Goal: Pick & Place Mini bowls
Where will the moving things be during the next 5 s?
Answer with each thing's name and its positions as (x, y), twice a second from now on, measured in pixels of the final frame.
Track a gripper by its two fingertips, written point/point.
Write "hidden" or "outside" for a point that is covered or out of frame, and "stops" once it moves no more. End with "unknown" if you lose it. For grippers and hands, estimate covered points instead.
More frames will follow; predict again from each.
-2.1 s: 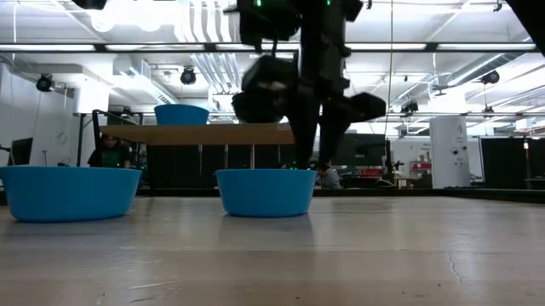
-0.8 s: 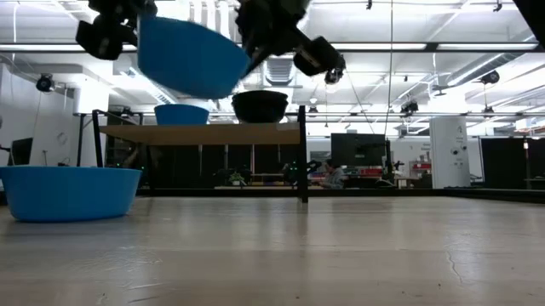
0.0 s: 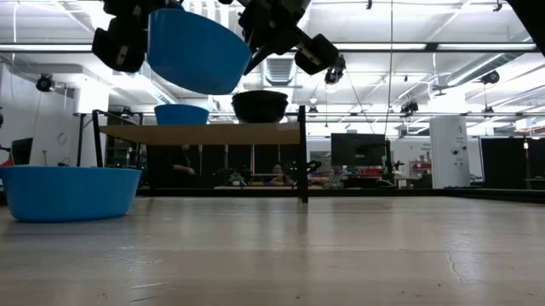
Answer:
blue plastic bowl: (198, 51) (194, 47) (169, 48) (159, 26) (186, 25) (185, 65) (183, 99) (182, 105) (180, 111) stops
robot's left gripper: (160, 45)/(166, 26) (160, 62)/(166, 44) (152, 69)/(152, 68) (154, 55)/(154, 55) (169, 43)/(169, 43) (169, 67)/(169, 67) (167, 98)/(167, 98) (163, 105)/(164, 105) (162, 106)/(168, 103) (154, 79)/(161, 75) (146, 34)/(150, 25)
robot's right gripper: (242, 70)/(242, 70) (241, 65)/(241, 65) (221, 52)/(222, 52) outside/(208, 14) outside outside outside outside outside outside/(209, 6) outside/(210, 13)

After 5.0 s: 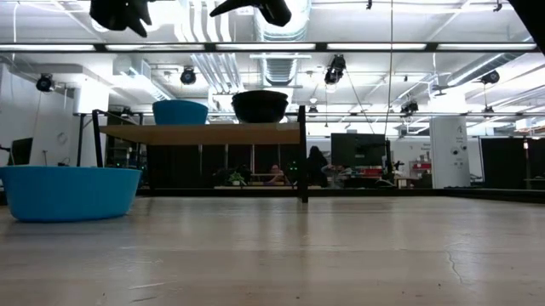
blue plastic bowl: (70, 194) (70, 194) (70, 194) (70, 194) (75, 173) (121, 90) (170, 65) (177, 89) (181, 109) stops
robot's left gripper: (146, 34)/(150, 25) (118, 58)/(119, 47) (105, 122)/(106, 113) (79, 169)/(81, 160) (74, 181)/(75, 179) (122, 98)/(122, 98) (157, 73)/(157, 73) (162, 90)/(162, 90) (165, 104)/(166, 104) (161, 97)/(168, 94) (140, 68)/(146, 61)
robot's right gripper: outside/(210, 13) outside outside outside outside outside outside stops

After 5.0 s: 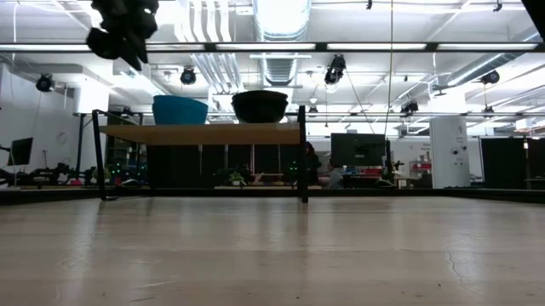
black bowl: hidden hidden hidden hidden hidden hidden hidden hidden (56, 105) (132, 63) (194, 35)
robot's left gripper: (140, 68)/(146, 61) (107, 57)/(109, 44) (45, 38)/(36, 17) outside outside outside outside outside (36, 106)/(36, 106) (132, 58)/(132, 58) (181, 36)/(181, 36)

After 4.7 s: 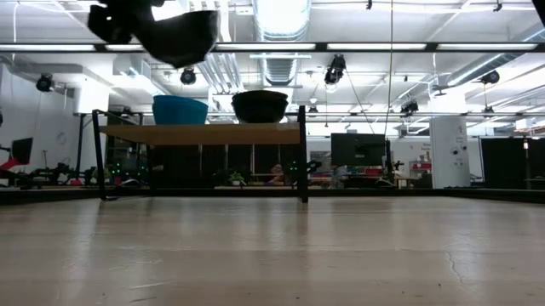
black bowl: (177, 39) (209, 31) (228, 25) (235, 30) (240, 37) (250, 47) (261, 66) (263, 81) (264, 88) (262, 88) (258, 96)
robot's left gripper: (159, 40)/(159, 40) (192, 30)/(192, 30) (208, 26)/(208, 26) (216, 14)/(217, 14) (227, 7)/outside outside outside outside outside outside outside
robot's right gripper: outside (246, 2)/(265, 19) (254, 20)/(273, 35) (263, 31)/(265, 33) (258, 34)/(258, 35) (267, 57)/(268, 57) (275, 79)/(276, 79) (280, 91)/(280, 91) (278, 98)/(278, 98) (276, 98)/(276, 99) (273, 106)/(273, 106)

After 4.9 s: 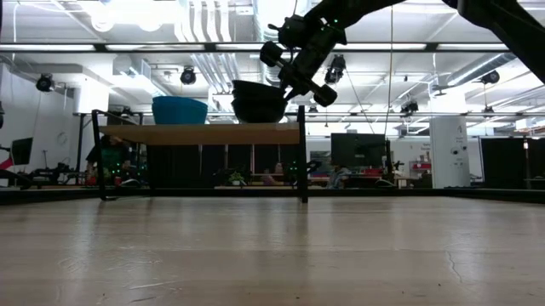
robot's right gripper: (274, 105)/(275, 105) (269, 104)/(273, 108) (265, 90)/(273, 97) (268, 92)/(275, 99) (270, 93)/(278, 99) (271, 93)/(276, 96) (268, 91)/(275, 97) (269, 89)/(280, 98) (268, 78)/(275, 85) (244, 44)/(244, 44) outside

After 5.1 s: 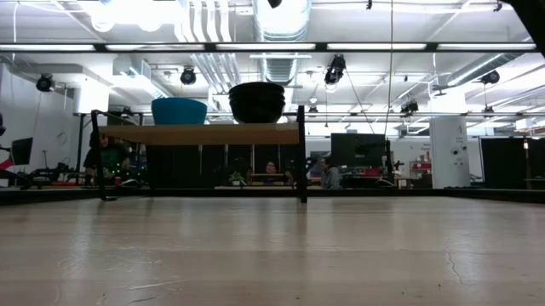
robot's left gripper: outside outside outside outside outside outside outside outside (116, 22)/(116, 22) (125, 69)/(125, 69) (125, 70)/(125, 70)
robot's right gripper: outside outside outside (321, 17)/(321, 17) (366, 28)/(366, 28) (398, 29)/(398, 29) (416, 28)/(416, 28) (422, 41)/(422, 41) (422, 55)/(422, 55) stops

